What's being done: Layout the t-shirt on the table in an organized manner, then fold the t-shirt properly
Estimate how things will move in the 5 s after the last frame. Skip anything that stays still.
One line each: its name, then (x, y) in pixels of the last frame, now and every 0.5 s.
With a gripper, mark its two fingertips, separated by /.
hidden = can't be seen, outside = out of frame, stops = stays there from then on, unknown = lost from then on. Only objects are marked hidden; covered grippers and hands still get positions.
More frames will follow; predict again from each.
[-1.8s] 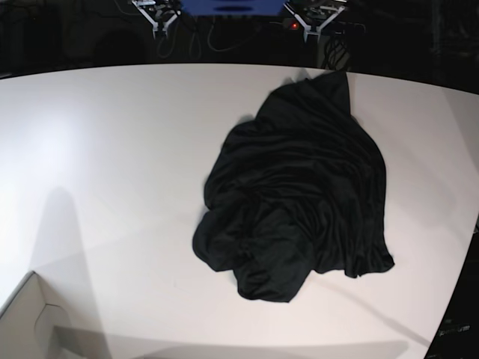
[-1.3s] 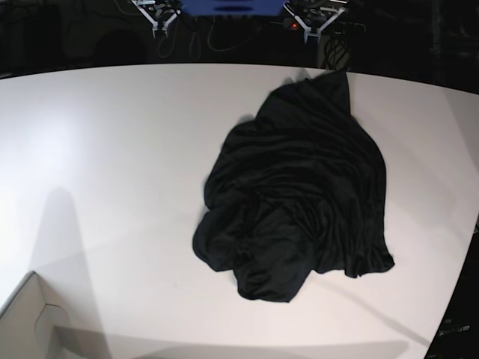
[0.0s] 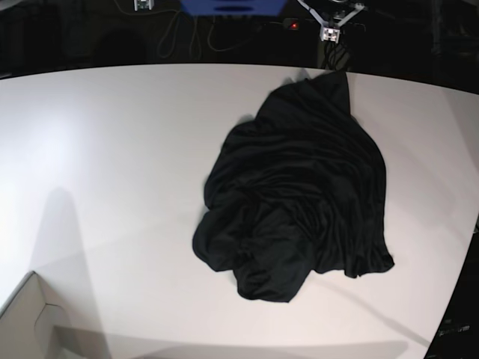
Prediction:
black t-shirt: (299, 191) (299, 191) (299, 191) (299, 191) (299, 191) (299, 191) (299, 191) (305, 192) (314, 194) (322, 194) (325, 193)
robot's left gripper: (318, 17)/(318, 17) (321, 32)/(321, 32) (313, 57)/(312, 57) (328, 79)/(315, 78) (336, 90)/(307, 88) (314, 86)/(286, 83) (311, 86)/(291, 84) (301, 90)/(300, 90) (384, 119)/(383, 120) (440, 123)/(439, 124) (428, 105)/(427, 105)
robot's right gripper: outside (134, 15)/(133, 15) (129, 41)/(128, 41) (128, 58)/(121, 58) (133, 62)/(114, 63) (133, 62)/(114, 63) (132, 61)/(114, 63) (132, 62)/(114, 63) (133, 71)/(115, 72) (150, 99)/(129, 100) (252, 151)/(221, 160)

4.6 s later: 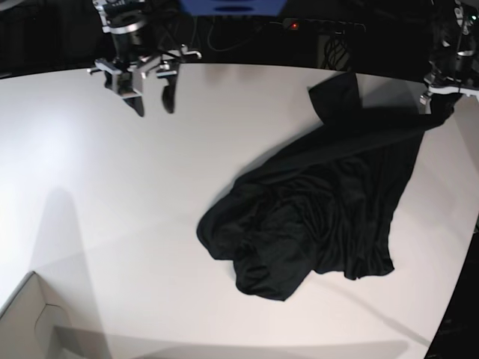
black t-shirt: (323, 194) (325, 192) (324, 192) (324, 191) (324, 191) (324, 191) (319, 191) (305, 195) (298, 203) (295, 205) (295, 206)
robot's left gripper: (439, 119)/(438, 120) (423, 102)/(422, 103) (407, 97)/(407, 98) (408, 97)/(407, 98) (408, 98)/(407, 98) (407, 97)/(406, 97) (408, 85)/(407, 85) (408, 84)/(407, 84) (408, 84)/(407, 84) (410, 98)/(409, 98) (410, 105)/(409, 106)
robot's right gripper: (169, 107)/(144, 110) (249, 142)/(221, 151) (257, 192)/(229, 201) (280, 196)/(255, 206) (277, 188)/(252, 198) (266, 200)/(265, 200) (203, 241)/(202, 242) (132, 259)/(131, 258) (115, 302)/(114, 302) (143, 308)/(141, 308) (138, 274)/(112, 272)

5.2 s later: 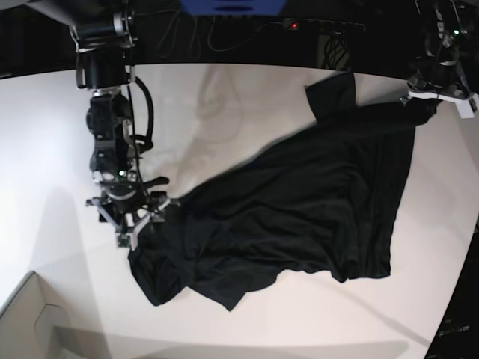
black t-shirt: (296, 206) (296, 206) (283, 200) (299, 195) (298, 200) (289, 205) (287, 205) (286, 205) (286, 205) (284, 196) (292, 197)
robot's left gripper: (422, 118)/(422, 118) (422, 120)/(422, 120) (421, 107)/(420, 107) (434, 123)/(433, 124) (445, 136)/(444, 137) (418, 137)/(417, 138) (416, 127)/(415, 127) (415, 117)/(413, 117) (416, 118)/(415, 118) (421, 134)/(420, 135) (443, 176)/(442, 177)
robot's right gripper: (153, 228)/(127, 227) (187, 208)/(162, 207) (167, 192)/(166, 192) (139, 224)/(137, 224) (159, 270)/(158, 270) (182, 228)/(160, 231) (217, 182)/(197, 187) (219, 192)/(199, 196) (208, 197)/(206, 197) (191, 194)/(189, 195) (167, 235)/(165, 235)

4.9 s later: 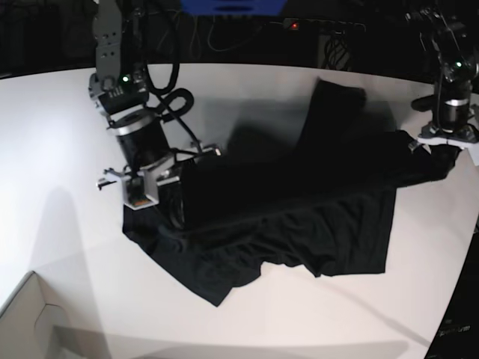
black t-shirt: (293, 195) (292, 204) (282, 201) (272, 198) (262, 194) stops
robot's left gripper: (441, 169)/(440, 170) (415, 179)/(414, 179) (397, 142)/(396, 143) (391, 138)/(390, 139) (382, 141)/(379, 142) (369, 156)/(360, 159) (385, 145)/(376, 148) (388, 173)/(379, 177) (381, 159)/(371, 163) (401, 137)/(392, 141) (386, 144)/(377, 148)
robot's right gripper: (178, 223)/(175, 224) (158, 257)/(156, 257) (174, 220)/(173, 220) (175, 204)/(173, 204) (169, 165)/(157, 167) (169, 148)/(156, 150) (179, 146)/(155, 150) (181, 170)/(158, 174) (165, 182)/(147, 184) (152, 200)/(149, 200) (163, 200)/(160, 200)

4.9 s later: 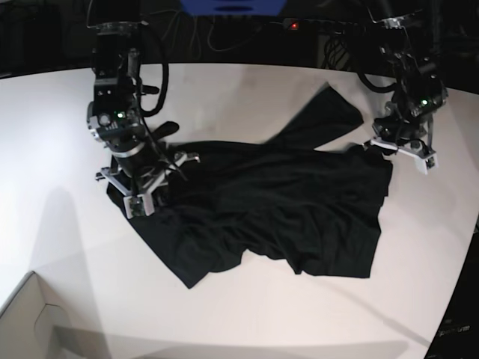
black t-shirt: (263, 194) (263, 194) (263, 194) (268, 195) (257, 228) (245, 276) (238, 294) (248, 279) (254, 264) (247, 259) (242, 255)
robot's left gripper: (390, 144)/(381, 148) (387, 141)/(370, 148) (383, 143)/(368, 150) (389, 187)/(388, 188) (422, 252)/(421, 253) (451, 351)/(450, 351) outside outside (451, 354)/(451, 355) (406, 319)/(393, 334) (420, 239)/(395, 259)
robot's right gripper: (161, 200)/(158, 200) (166, 200)/(163, 200) (166, 199)/(163, 200) (160, 222)/(157, 223) (120, 279)/(117, 280) (98, 354)/(94, 355) outside outside outside outside (147, 302)/(121, 304)

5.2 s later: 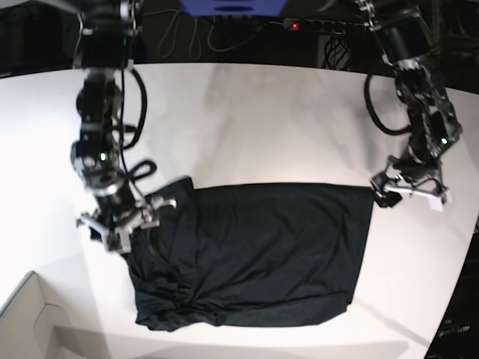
black t-shirt: (242, 255) (242, 255) (242, 255) (261, 236) (298, 217) stops
robot's left gripper: (402, 186)/(377, 204) (383, 184)/(360, 203) (348, 197)/(347, 198) (395, 189)/(394, 189) (425, 160)/(424, 161) (425, 158)/(424, 159) (425, 155)/(425, 156) (430, 147)/(429, 148) stops
robot's right gripper: (151, 252)/(124, 256) (158, 161)/(130, 167) (159, 138)/(131, 145) (177, 171)/(150, 177) (253, 144)/(228, 157) (268, 143)/(245, 155) (224, 199)/(223, 199) (120, 330)/(119, 330) (131, 256)/(107, 254) (199, 201)/(175, 208) (183, 197)/(182, 197)

